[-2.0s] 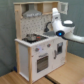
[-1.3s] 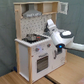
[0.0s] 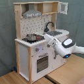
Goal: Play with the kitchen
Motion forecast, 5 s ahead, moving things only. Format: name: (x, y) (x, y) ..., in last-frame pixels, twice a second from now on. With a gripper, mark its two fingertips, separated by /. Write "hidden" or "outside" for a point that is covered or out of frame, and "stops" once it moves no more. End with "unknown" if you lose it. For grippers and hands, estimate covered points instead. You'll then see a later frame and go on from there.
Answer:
gripper: (45, 32)/(50, 34) (47, 36)/(52, 37) (49, 39)/(54, 39) (51, 42)/(56, 41) (52, 44)/(57, 43) (51, 46)/(56, 44) (50, 46)/(55, 45) (49, 47)/(54, 45) (47, 47)/(52, 45) (47, 46)/(49, 45) (48, 45)/(48, 45)

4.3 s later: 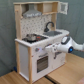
gripper: (46, 47)/(50, 44) (48, 45)/(48, 45) (48, 45)/(48, 45) (48, 45)/(48, 45) (48, 45)/(48, 45) (48, 45)/(48, 45) (48, 45)/(48, 45) (48, 46)/(48, 46) (46, 44)/(50, 48) (47, 47)/(51, 51) (48, 47)/(51, 51)

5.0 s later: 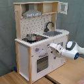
gripper: (48, 47)/(51, 51) (48, 48)/(51, 53) (49, 49)/(50, 54) (49, 49)/(50, 55) (49, 49)/(49, 55) (49, 50)/(48, 56) (48, 51)/(47, 57) (46, 51)/(45, 57) (45, 51)/(44, 57) (45, 54)/(45, 54) (45, 52)/(44, 58)

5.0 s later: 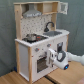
white oven door with window: (42, 64) (42, 64) (42, 64) (43, 64) (44, 65) (45, 67) (46, 67) (46, 68) (47, 69) stops
gripper: (45, 52)/(44, 58) (45, 52)/(45, 58) (45, 51)/(45, 57) (46, 54)/(46, 54) (48, 55)/(48, 55) (49, 57)/(49, 57) (50, 58)/(50, 58) (50, 58)/(50, 58) (50, 59)/(50, 59) (50, 59)/(50, 59) (50, 55)/(50, 62)

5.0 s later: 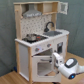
gripper: (50, 55)/(50, 62) (50, 55)/(49, 61) (49, 57)/(50, 63) (50, 57)/(51, 63) (51, 58)/(53, 63) (53, 58)/(55, 63) (54, 58)/(57, 62) (55, 59)/(59, 62) (56, 59)/(60, 61) (58, 59)/(62, 61) (59, 59)/(64, 60)

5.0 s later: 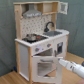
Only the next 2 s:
gripper: (59, 59)/(64, 60) (60, 59)/(65, 59) (61, 59)/(66, 58) (63, 58)/(68, 57) (64, 58)/(69, 57)

